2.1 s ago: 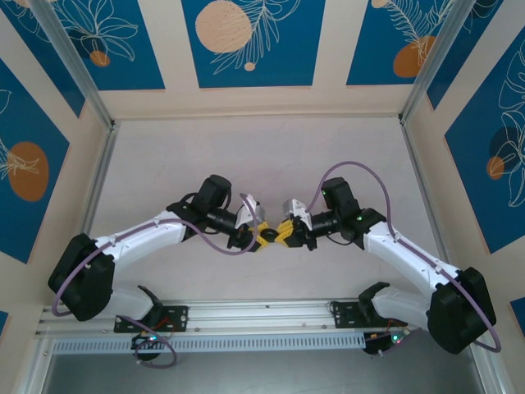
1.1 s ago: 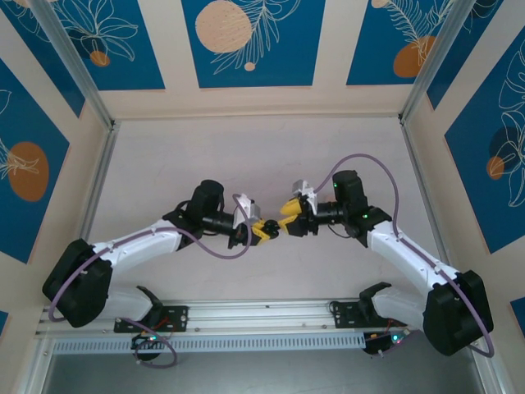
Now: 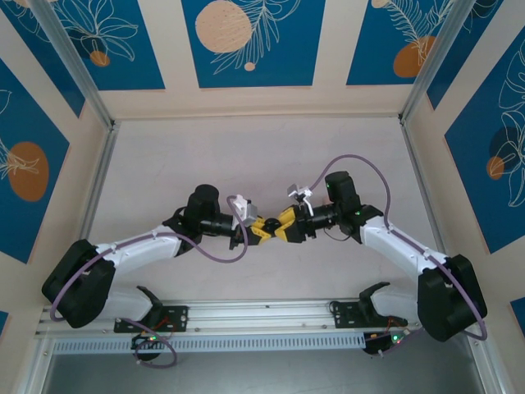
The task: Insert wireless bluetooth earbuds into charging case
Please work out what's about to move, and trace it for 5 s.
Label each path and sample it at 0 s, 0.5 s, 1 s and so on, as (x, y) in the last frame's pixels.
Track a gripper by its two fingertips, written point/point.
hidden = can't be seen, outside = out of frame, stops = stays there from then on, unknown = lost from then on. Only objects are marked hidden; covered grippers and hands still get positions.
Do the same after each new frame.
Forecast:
black earbud charging case: (272, 227) (268, 226) (263, 226) (263, 227) (264, 228) (265, 231) (261, 235) stops
robot's left gripper: (271, 230)/(271, 234) (272, 232)/(271, 236) (262, 229)/(263, 233) (261, 228)/(263, 232) (263, 231)/(264, 235) (263, 232)/(264, 237) (260, 237)/(261, 241) stops
robot's right gripper: (275, 228)/(277, 219) (273, 226)/(273, 219) (276, 219)/(280, 210) (300, 204)/(310, 197) (316, 203)/(325, 199) (304, 217)/(311, 210) (309, 234)/(312, 226) (305, 230)/(307, 223) (302, 230)/(304, 224) (303, 229)/(304, 225) (299, 227)/(301, 224)

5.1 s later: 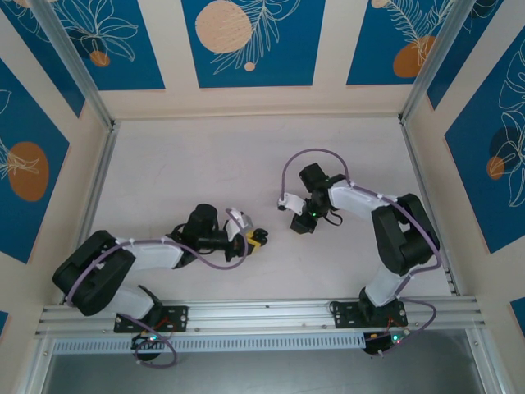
black earbud charging case: (259, 237) (265, 235) (269, 228) (271, 220) (271, 215) (269, 213) (267, 214) (265, 217) stops
black wireless earbud: hidden (286, 225) (285, 218) (282, 213) (296, 221) (323, 238) (340, 249) (340, 249) (340, 249) (339, 253) (339, 253)
robot's left gripper: (258, 239)/(259, 243) (264, 237)/(266, 241) (269, 231)/(271, 234) (272, 223)/(273, 226) (273, 217)/(274, 221) (270, 216)/(272, 219) (268, 217)/(270, 220) (266, 220)/(268, 224) (264, 221)/(266, 224) (264, 219)/(266, 222) (262, 223)/(264, 226)
robot's right gripper: (298, 226)/(299, 223) (292, 223)/(293, 221) (291, 217)/(293, 214) (287, 211)/(288, 208) (281, 208)/(282, 205) (282, 208)/(285, 204) (308, 192)/(314, 192) (342, 226)/(350, 232) (338, 239)/(348, 244) (331, 241)/(340, 245) (330, 241)/(340, 246)

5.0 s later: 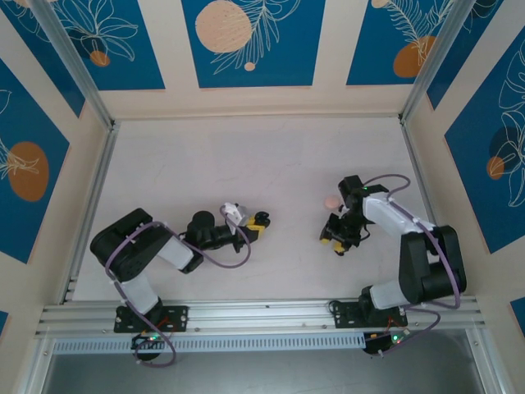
black earbud charging case: (262, 219) (261, 223) (259, 225) (258, 226) (259, 227) (260, 228) (260, 230) (264, 233) (273, 235) (279, 231) (281, 228)
robot's left gripper: (262, 223)/(264, 226) (261, 227)/(263, 231) (259, 227)/(261, 232) (257, 229)/(260, 234) (259, 230)/(261, 235) (260, 231)/(262, 236) (259, 231)/(262, 236) (262, 236)/(264, 241) (273, 237)/(275, 241) (279, 233)/(281, 238) (282, 230)/(284, 235)
robot's right gripper: (330, 242)/(339, 246) (336, 252)/(350, 261) (335, 251)/(348, 260) (336, 238)/(348, 245) (338, 235)/(350, 241) (337, 245)/(346, 249) (340, 246)/(346, 249) (335, 240)/(341, 242) (318, 228)/(324, 229) (306, 220)/(311, 220) (298, 218)/(303, 217)

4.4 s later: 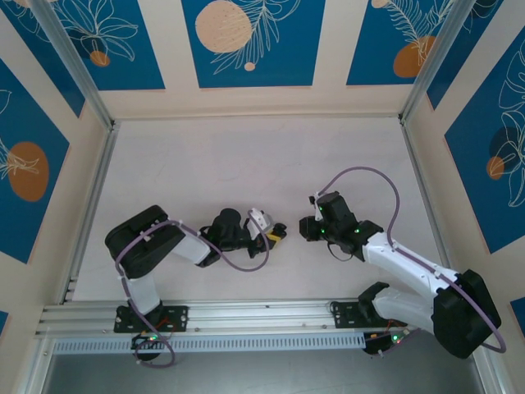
black earbud charging case: (279, 231) (281, 229) (282, 226) (283, 225) (281, 225) (279, 230) (274, 241) (270, 250) (267, 252) stops
robot's left gripper: (278, 234)/(280, 238) (281, 231)/(283, 235) (283, 229)/(285, 234) (283, 227)/(285, 232) (283, 226)/(286, 231) (273, 236)/(275, 240) (271, 246)/(272, 252) (270, 249)/(271, 255) (266, 251)/(267, 258) stops
robot's right gripper: (307, 220)/(312, 220) (300, 219)/(305, 218) (292, 219)/(297, 217) (291, 218)/(295, 217) (290, 219)/(295, 217) (298, 213)/(303, 212) (303, 225)/(308, 225) (308, 233)/(313, 233) (309, 241)/(317, 239) (310, 230)/(320, 231) (308, 237)/(317, 239)

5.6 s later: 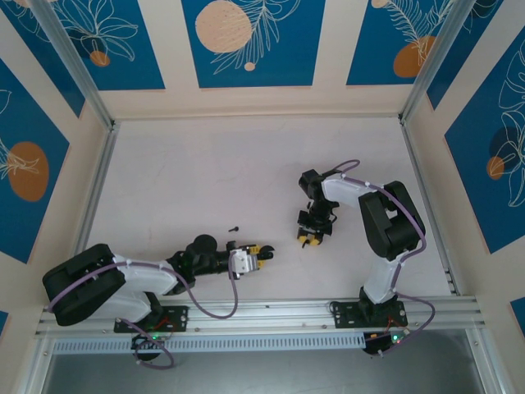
black earbud charging case: (264, 253) (264, 254) (267, 253) (274, 241) (276, 234) (278, 227) (278, 223) stops
robot's left gripper: (264, 252)/(265, 258) (264, 252)/(265, 259) (267, 253)/(268, 259) (274, 241)/(276, 247) (276, 233)/(279, 240) (277, 228)/(280, 234) (278, 224)/(281, 230) stops
robot's right gripper: (308, 240)/(314, 242) (310, 241)/(314, 241) (305, 232)/(309, 232) (298, 221)/(301, 222) (297, 218)/(300, 218) (292, 213)/(295, 213) (291, 214)/(294, 214) (290, 212)/(292, 212) (289, 213)/(292, 213) (288, 215)/(291, 214) (288, 218)/(291, 217)

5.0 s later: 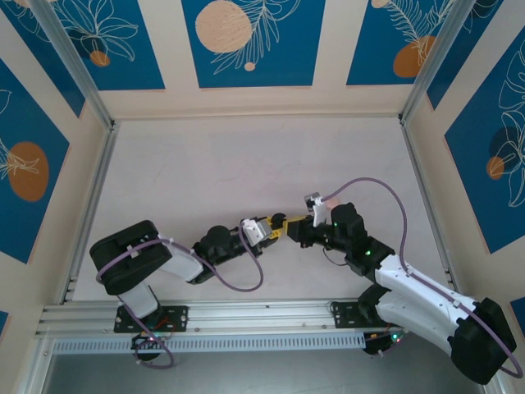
black earbud charging case: (278, 222) (279, 222) (280, 221) (277, 218) (276, 218) (275, 218) (275, 218) (275, 218) (274, 218) (270, 216) (248, 207)
black wireless earbud: hidden hidden hidden (280, 221) (278, 220) (278, 220) (277, 220) (277, 220) (277, 220) (272, 218) (250, 209)
robot's left gripper: (278, 222)/(281, 228) (279, 223)/(282, 229) (280, 222)/(283, 228) (278, 219)/(281, 225) (275, 218)/(279, 224) (275, 219)/(279, 225) (275, 218)/(279, 224) (274, 218)/(278, 224) (274, 218)/(277, 223) (274, 219)/(277, 224) (263, 214)/(267, 219)
robot's right gripper: (288, 218)/(291, 217) (285, 220)/(292, 217) (287, 218)/(297, 213) (291, 213)/(300, 210) (290, 221)/(298, 221) (284, 224)/(292, 225) (283, 222)/(289, 223) (285, 219)/(291, 220) (286, 218)/(292, 218) (290, 208)/(294, 208) (288, 210)/(293, 211)

